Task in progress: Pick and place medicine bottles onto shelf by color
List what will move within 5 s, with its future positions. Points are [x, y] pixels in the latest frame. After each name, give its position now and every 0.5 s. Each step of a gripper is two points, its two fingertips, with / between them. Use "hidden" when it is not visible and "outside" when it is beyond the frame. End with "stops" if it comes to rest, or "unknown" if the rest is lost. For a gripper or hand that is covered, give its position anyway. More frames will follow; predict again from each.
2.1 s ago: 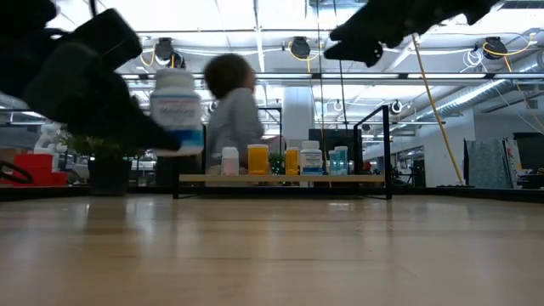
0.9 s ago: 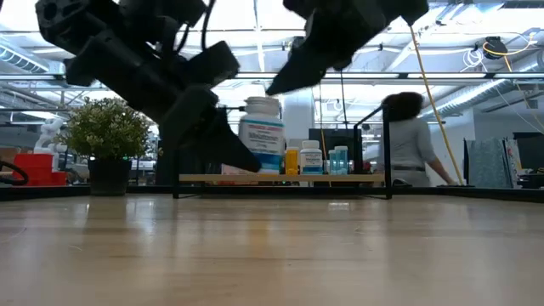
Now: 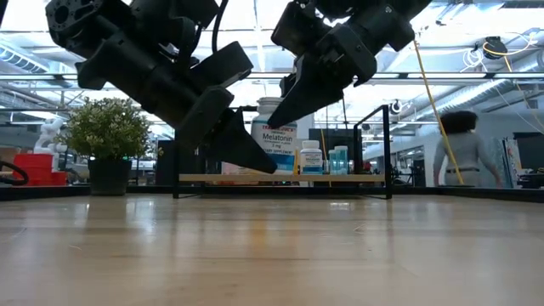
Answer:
white melatonin bottle: [274, 136] [298, 119] [313, 81] [316, 106] [317, 127] [317, 146] [316, 151] stops
robot's right gripper: [271, 126]/[265, 130] [295, 113]/[286, 117] [313, 71]/[308, 74] [314, 92]/[312, 95] [313, 122]/[310, 123] [313, 143]/[312, 143] [312, 144]/[310, 145] [311, 148]/[309, 148] [311, 147]/[309, 147] [310, 147]/[308, 147] [313, 141]/[311, 140]

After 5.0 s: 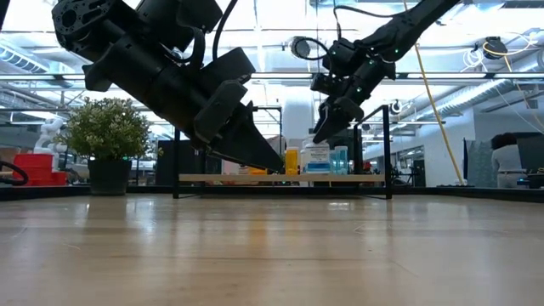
robot's left gripper: [267, 165]/[280, 166] [268, 165]/[281, 165] [270, 163]/[283, 162] [270, 163]/[283, 162] [270, 163]/[283, 162] [254, 89]/[264, 79] [217, 22]/[219, 15] [208, 28]/[208, 27] [197, 67]/[196, 66] [192, 72]/[191, 72] [192, 72]/[191, 71]
robot's right gripper: [313, 141]/[311, 140] [314, 138]/[311, 137] [313, 141]/[309, 140] [312, 139]/[308, 138] [309, 108]/[306, 108] [327, 38]/[324, 44] [368, 27]/[366, 29] [391, 66]/[390, 67] [402, 104]/[401, 104] [406, 110]/[405, 111] [417, 81]/[416, 82]

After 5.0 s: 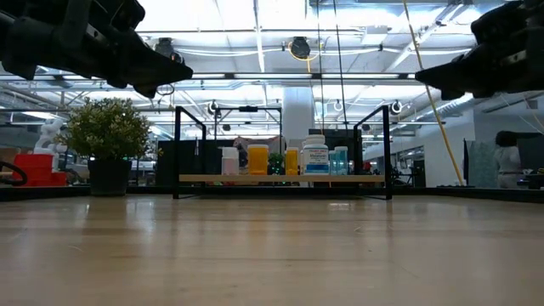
robot's left gripper: [192, 72]/[191, 71] [192, 72]/[191, 71] [190, 74]/[190, 73] [160, 75]/[160, 75] [149, 73]/[149, 73] [132, 70]/[132, 70] [121, 65]/[120, 64] [121, 65]/[120, 64] [118, 62]/[118, 62] stops
robot's right gripper: [417, 81]/[416, 82] [429, 74]/[427, 75] [430, 86]/[429, 87] [427, 67]/[426, 68] stops

